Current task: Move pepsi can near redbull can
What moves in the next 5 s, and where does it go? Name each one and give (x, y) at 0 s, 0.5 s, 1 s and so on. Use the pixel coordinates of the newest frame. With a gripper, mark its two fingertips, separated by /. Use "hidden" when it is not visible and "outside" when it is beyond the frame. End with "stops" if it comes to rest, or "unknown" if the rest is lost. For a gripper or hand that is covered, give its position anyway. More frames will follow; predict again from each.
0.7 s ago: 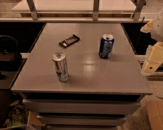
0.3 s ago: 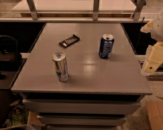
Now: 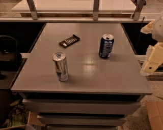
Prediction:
robot gripper with yellow fingers: (143, 74)/(141, 31) (134, 77)/(139, 39) (130, 77)/(137, 43) (126, 76)/(135, 43) (125, 73)/(131, 42) (125, 71)/(128, 41) (122, 70)/(125, 41) (119, 68)/(123, 40) (114, 66)/(118, 39) (109, 64)/(112, 38) (102, 61)/(105, 39)

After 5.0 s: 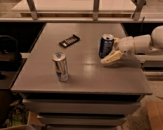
blue Pepsi can: (106, 46) (105, 46) (104, 46) (102, 46) (101, 46) (91, 51) (85, 55) (81, 57) (79, 58) (78, 58) (77, 58)
robot gripper with yellow fingers: (102, 61)/(105, 39) (99, 57)/(102, 42) (98, 55)/(100, 43) (96, 56)/(99, 42) (95, 56)/(97, 42) (86, 61)/(88, 47) (80, 65)/(82, 50) (76, 68)/(78, 52) (75, 69)/(76, 53) (74, 69)/(75, 53) (73, 69)/(74, 53)

